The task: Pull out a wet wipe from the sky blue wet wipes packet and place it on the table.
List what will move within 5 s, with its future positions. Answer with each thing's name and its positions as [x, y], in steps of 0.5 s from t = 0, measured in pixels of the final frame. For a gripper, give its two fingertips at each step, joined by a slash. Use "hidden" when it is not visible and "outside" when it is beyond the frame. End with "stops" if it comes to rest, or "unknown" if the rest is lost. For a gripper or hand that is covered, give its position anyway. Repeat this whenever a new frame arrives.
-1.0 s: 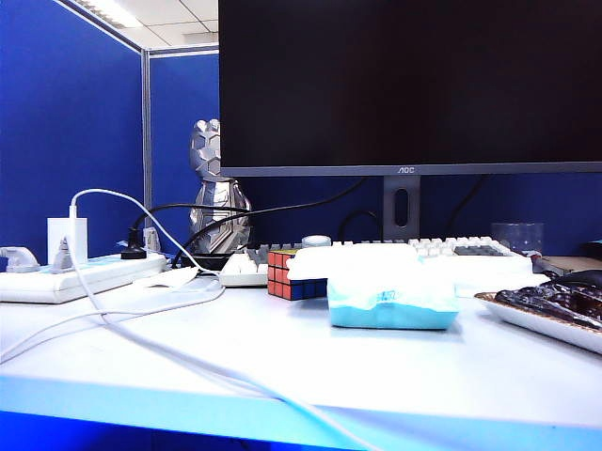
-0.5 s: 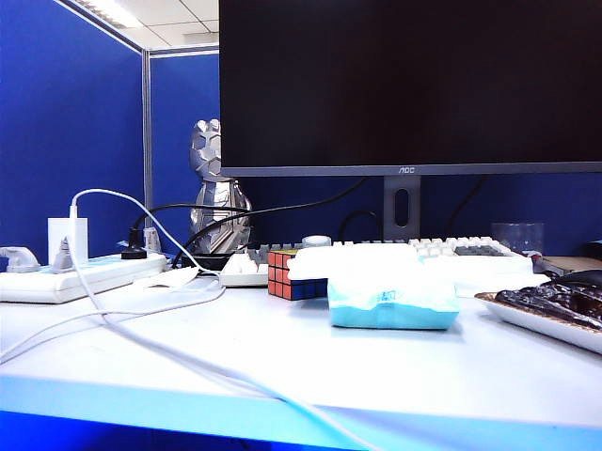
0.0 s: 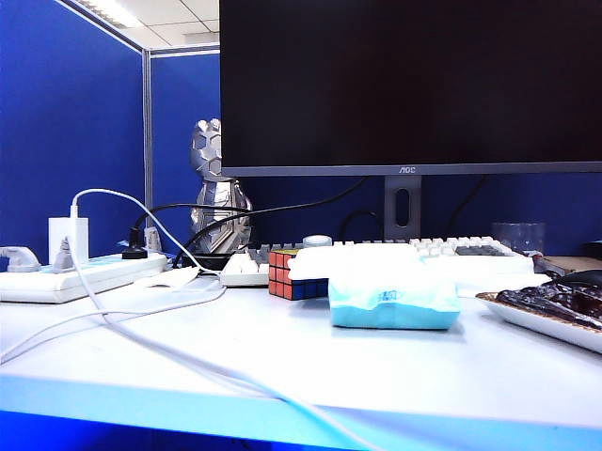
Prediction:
white wet wipe: [391, 257] [391, 257] [391, 257] [391, 257] [391, 257] [391, 259] [371, 221] [294, 181] [218, 200] [228, 273] [224, 282]
robot's right gripper: outside [536, 10]/[540, 12] [393, 166]/[396, 168] [377, 219]/[407, 231] [379, 246]/[411, 258] [390, 263]/[393, 264] [356, 192]/[359, 193] [281, 91]/[283, 94] [234, 91]/[236, 95] [217, 187]/[220, 190] [199, 174]/[228, 197]

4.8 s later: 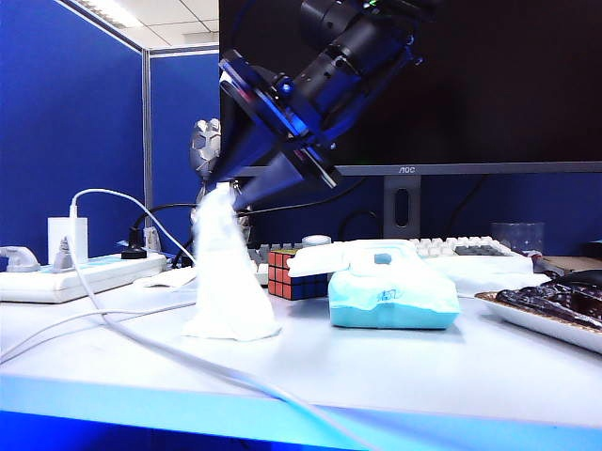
white wet wipe: [228, 275] [215, 298] [211, 306] stops
robot's right gripper: [201, 191]/[231, 213] [202, 109]/[206, 112] outside outside outside outside outside outside outside stops

